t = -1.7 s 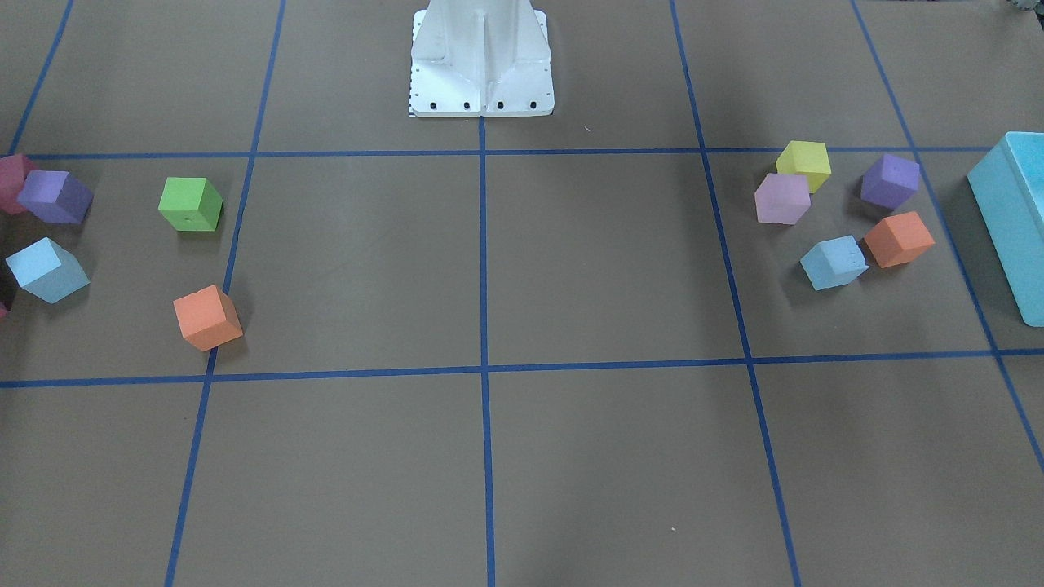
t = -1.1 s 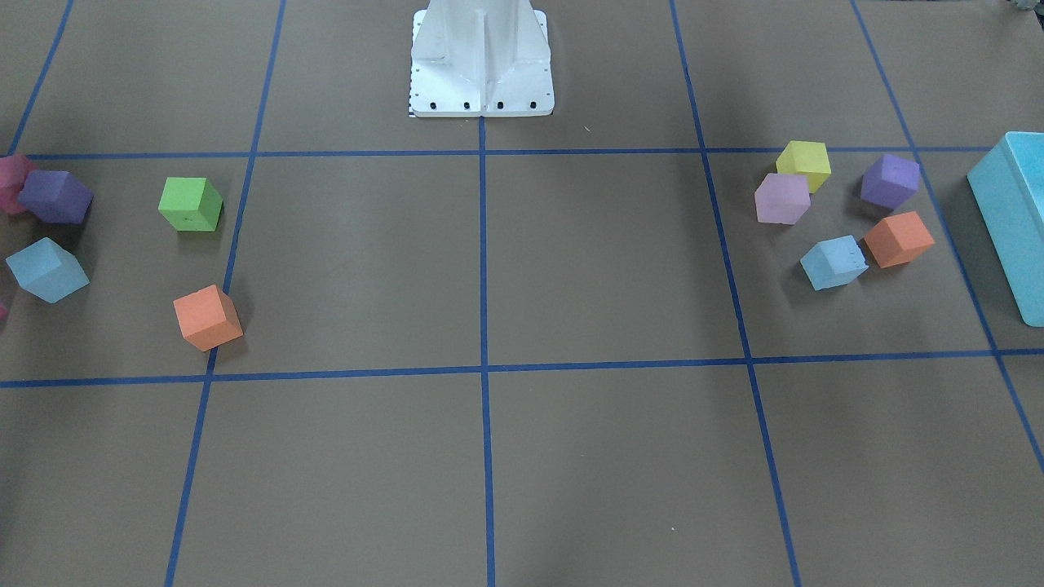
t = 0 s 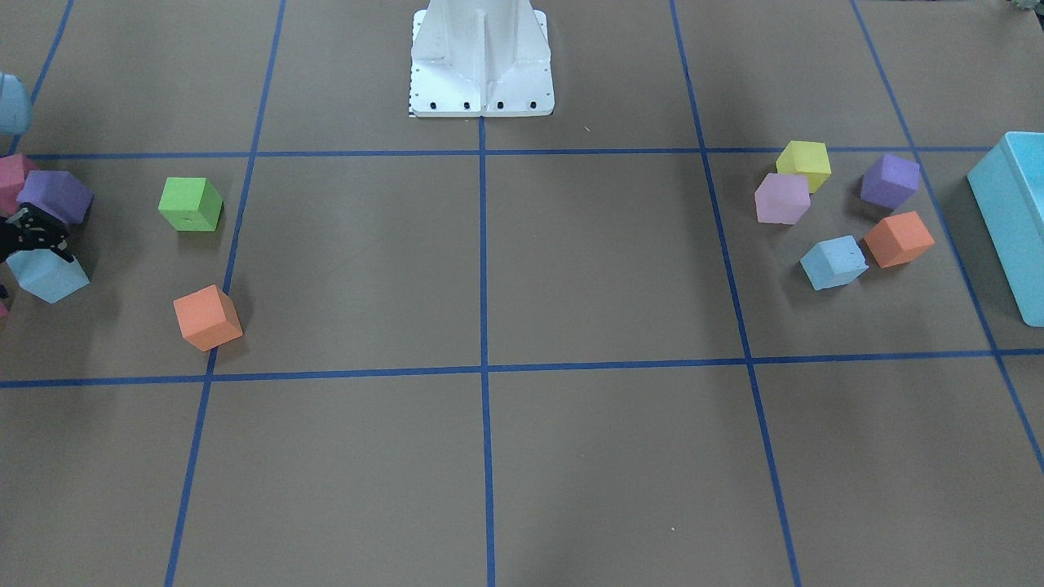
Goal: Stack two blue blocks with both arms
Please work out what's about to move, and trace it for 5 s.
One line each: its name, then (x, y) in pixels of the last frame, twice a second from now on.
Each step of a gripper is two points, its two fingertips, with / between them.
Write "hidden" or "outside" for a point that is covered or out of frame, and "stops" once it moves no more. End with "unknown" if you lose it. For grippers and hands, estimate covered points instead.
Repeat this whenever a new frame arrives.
light blue block: (47, 271) (50, 271) (53, 272) (55, 272) (65, 275) (136, 267) (264, 248) (370, 234) (421, 239) (450, 252) (468, 262)
robot's left gripper: outside outside outside outside outside outside outside/(988, 212) (938, 249)/(886, 251) (887, 275)/(837, 280) (888, 273)/(837, 281) (861, 263)/(813, 271)
robot's right gripper: (67, 259)/(7, 292) (76, 260)/(20, 293) (85, 260)/(34, 289) (81, 267)/(47, 287) (89, 268)/(55, 289) (128, 266)/(87, 287) (275, 246)/(233, 261) (395, 230)/(356, 238) (459, 238)/(422, 242) (475, 259)/(440, 262) (480, 271)/(446, 273)

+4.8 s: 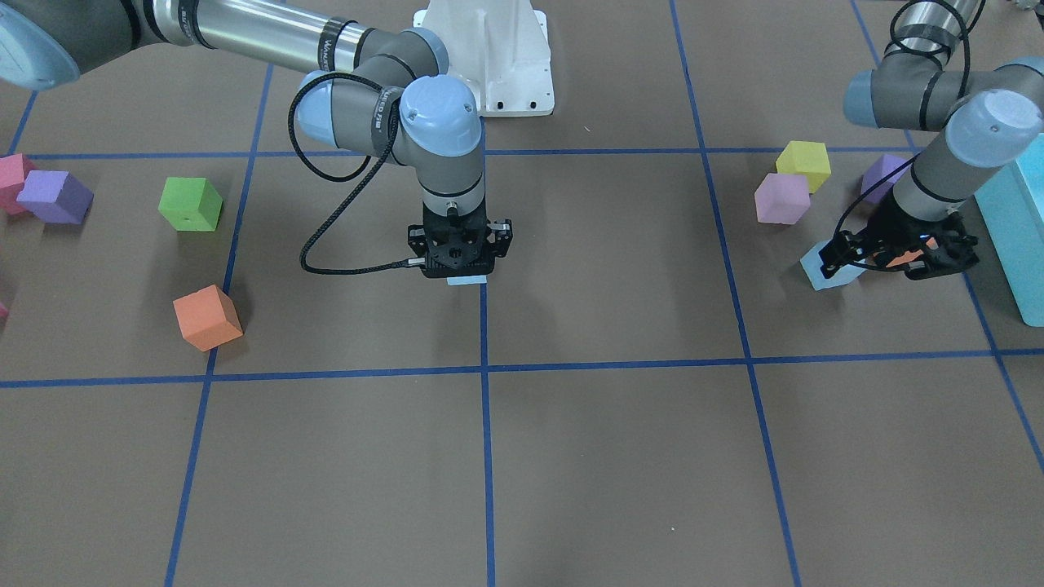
light blue block: (834, 263) (834, 263) (834, 263) (813, 259) (769, 253) (725, 247) (646, 241) (564, 235) (507, 237) (483, 251) (474, 252)
robot's left gripper: (877, 267)/(827, 275) (853, 262)/(804, 270) (851, 264)/(805, 272) (843, 269)/(811, 274) (825, 262)/(794, 266) (742, 247)/(705, 255) (622, 219)/(583, 227) (553, 226)/(512, 235) (516, 247)/(477, 253) (499, 260)/(461, 264) (492, 260)/(454, 262)
robot's right gripper: (481, 267)/(446, 269) (480, 272)/(446, 275) (486, 271)/(446, 274) (499, 266)/(443, 271) (493, 273)/(433, 279) (321, 312)/(254, 323) (40, 363)/outside outside outside outside outside

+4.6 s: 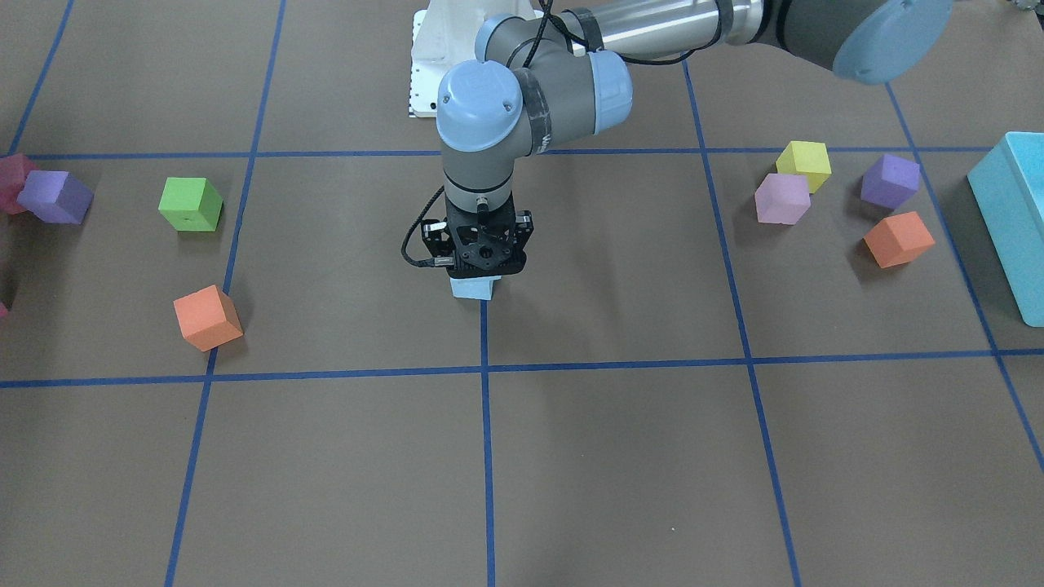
robot's left gripper: (496, 261)/(457, 265) (491, 258)/(453, 261) (489, 255)/(449, 258) (498, 255)/(441, 256) (592, 264)/(523, 259) (812, 267)/(737, 252) (1029, 237)/(953, 219) outside outside stops

